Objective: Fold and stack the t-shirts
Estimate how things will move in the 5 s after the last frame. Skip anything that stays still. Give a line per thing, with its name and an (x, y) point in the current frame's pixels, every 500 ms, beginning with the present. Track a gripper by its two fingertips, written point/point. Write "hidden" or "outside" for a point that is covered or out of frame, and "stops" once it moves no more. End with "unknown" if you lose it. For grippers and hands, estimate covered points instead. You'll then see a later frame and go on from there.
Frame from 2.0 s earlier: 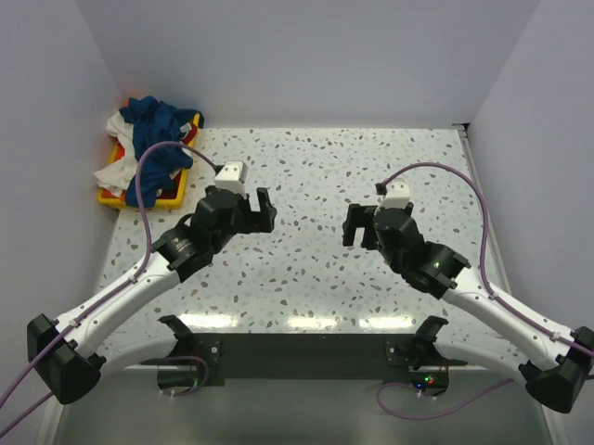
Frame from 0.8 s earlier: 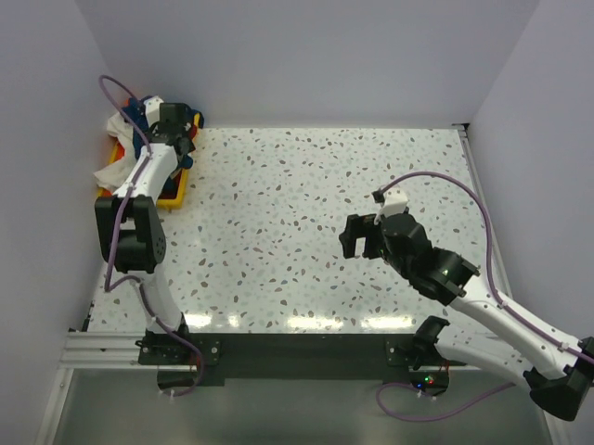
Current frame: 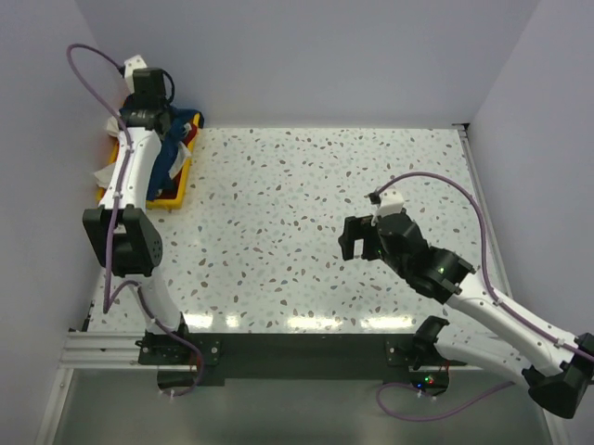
blue t-shirt with cartoon print: (160, 141) (185, 98) (257, 179) (306, 219) (320, 230) (320, 230) (320, 230) (326, 230) (332, 233) (335, 233) (338, 232)
robot's left gripper: (160, 116)/(160, 116) (171, 6)/(171, 6) (239, 30)/(239, 30) (361, 145)/(363, 145) (247, 122)/(265, 114) (198, 139)/(216, 127) (201, 156)/(219, 146) (211, 167)/(220, 162) (258, 228)/(272, 224) (275, 262)/(291, 264) (267, 274)/(283, 276)
robot's right gripper: (340, 238)/(372, 232) (331, 227)/(363, 221) (325, 224)/(357, 218) (333, 230)/(362, 226) (287, 242)/(311, 234) (247, 245)/(265, 234) (250, 241)/(258, 236) (270, 212)/(270, 212) (368, 170)/(368, 170) (399, 193)/(399, 193) (401, 194)/(401, 194)

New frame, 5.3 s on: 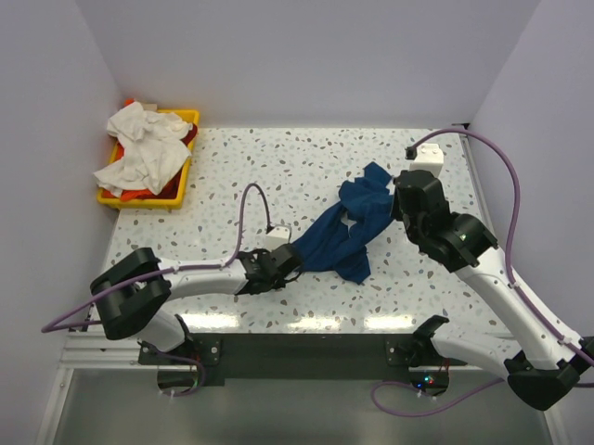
blue t-shirt with cartoon print: (339, 231) (323, 215) (306, 196) (316, 170) (318, 136) (322, 113) (306, 163) (289, 213) (286, 222) stops
robot's left gripper: (273, 275)/(276, 276) (261, 200)/(261, 200) (230, 126)/(230, 126) (186, 63)/(186, 63) (209, 43)/(209, 43) (156, 26)/(156, 26) (223, 178)/(236, 169) (204, 241)/(219, 226) (216, 295)/(231, 282) (214, 303)/(227, 291) (216, 296)/(220, 292)
robot's right gripper: (401, 194)/(401, 194) (397, 185)/(397, 185) (416, 160)/(416, 160) (446, 140)/(446, 140) (441, 79)/(441, 79) (485, 87)/(485, 87) (394, 219)/(394, 219) (388, 239)/(388, 239) (385, 243)/(385, 243) stops

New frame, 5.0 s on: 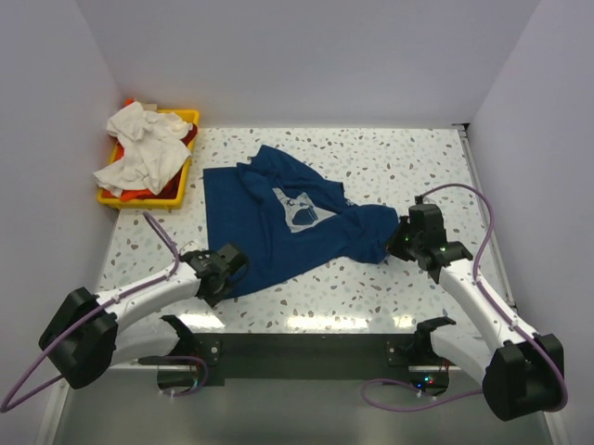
blue t-shirt with cartoon print: (286, 222) (286, 216) (284, 220) (281, 231) (282, 234) (282, 236) (282, 236) (282, 232) (285, 203) (297, 195) (313, 158)
robot's left gripper: (217, 298)/(222, 293) (199, 251)/(199, 251) (165, 211)/(165, 211) (172, 222)/(172, 222) (173, 226)/(173, 226) (176, 225)/(176, 225) (178, 227)/(178, 227) (179, 230)/(179, 230) (159, 174)/(159, 174) (124, 118)/(124, 118) (185, 69)/(185, 69)
robot's right gripper: (385, 245)/(385, 245) (387, 247)/(387, 247) (373, 286)/(373, 286) (350, 320)/(350, 320) (345, 282)/(363, 284) (366, 271)/(379, 274) (362, 275)/(374, 279) (367, 273)/(367, 273) (396, 179)/(396, 179) (469, 118)/(469, 118) (414, 72)/(414, 72)

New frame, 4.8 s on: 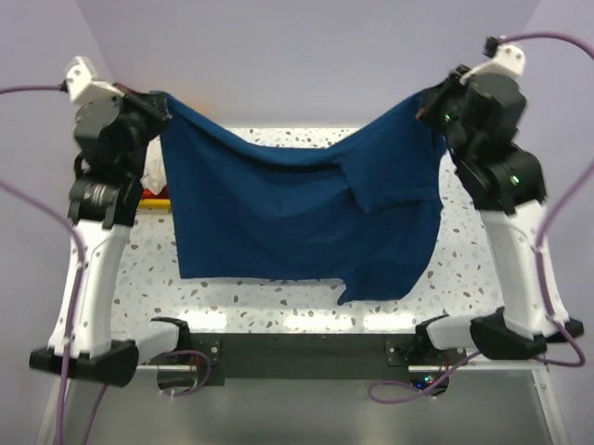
blue t-shirt with cartoon print: (303, 206) (325, 101) (319, 160) (319, 193) (319, 198) (317, 199) (317, 199) (317, 199) (317, 201) (318, 202) (315, 205)
robot's left gripper: (160, 95)/(160, 95) (174, 44)/(174, 44) (195, 161)/(195, 161) (208, 234)/(208, 234) (204, 236)/(204, 236) (200, 244)/(205, 239) (198, 251)/(204, 244) (198, 251)/(204, 244) (199, 249)/(205, 243) (202, 245)/(202, 245) (192, 246)/(192, 246)
robot's right gripper: (427, 90)/(427, 90) (445, 38)/(445, 38) (418, 170)/(419, 171) (394, 239)/(414, 253) (382, 270)/(399, 280) (372, 289)/(387, 295) (369, 297)/(382, 299) (382, 294)/(382, 294) (389, 288)/(389, 288) stops

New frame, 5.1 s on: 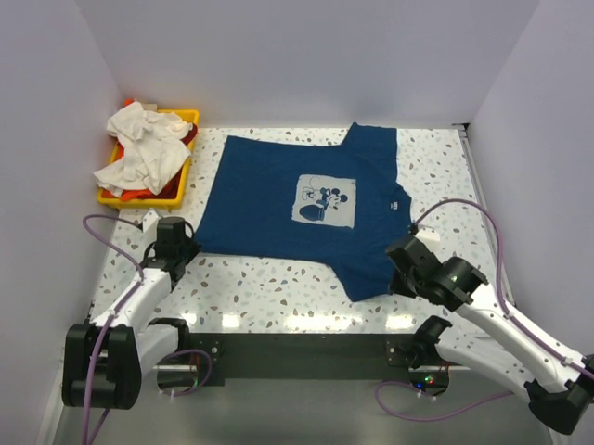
blue t-shirt with cartoon print: (314, 206) (312, 198) (312, 194) (312, 191) (312, 188) (312, 187) stops
robot's left gripper: (193, 246)/(193, 246) (209, 210)/(209, 210) (213, 196)/(213, 196) (210, 193)/(210, 193) (208, 187)/(208, 187) (210, 179)/(210, 179) (209, 180)/(209, 180) (210, 181)/(210, 181) (205, 189)/(215, 179) (201, 219)/(210, 210) (205, 220)/(214, 211)
robot's right gripper: (392, 283)/(392, 283) (384, 228)/(384, 228) (376, 207)/(376, 207) (384, 191)/(384, 191) (393, 187)/(393, 187) (399, 187)/(399, 187) (400, 171)/(400, 171) (395, 169)/(395, 169) (387, 170)/(398, 176) (377, 204)/(387, 209) (370, 203)/(379, 209)

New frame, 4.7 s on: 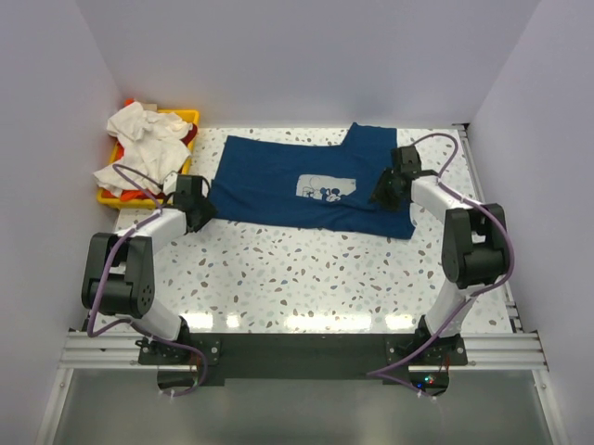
robot's right gripper: (371, 201)/(380, 206) (369, 206)/(377, 211) (370, 204)/(370, 204) (352, 177)/(352, 177) (343, 172)/(343, 172) (338, 166)/(339, 166) (339, 168)/(352, 174) (378, 210)/(390, 218) (385, 231)/(399, 242) (394, 229)/(403, 237) (405, 230)/(405, 230)

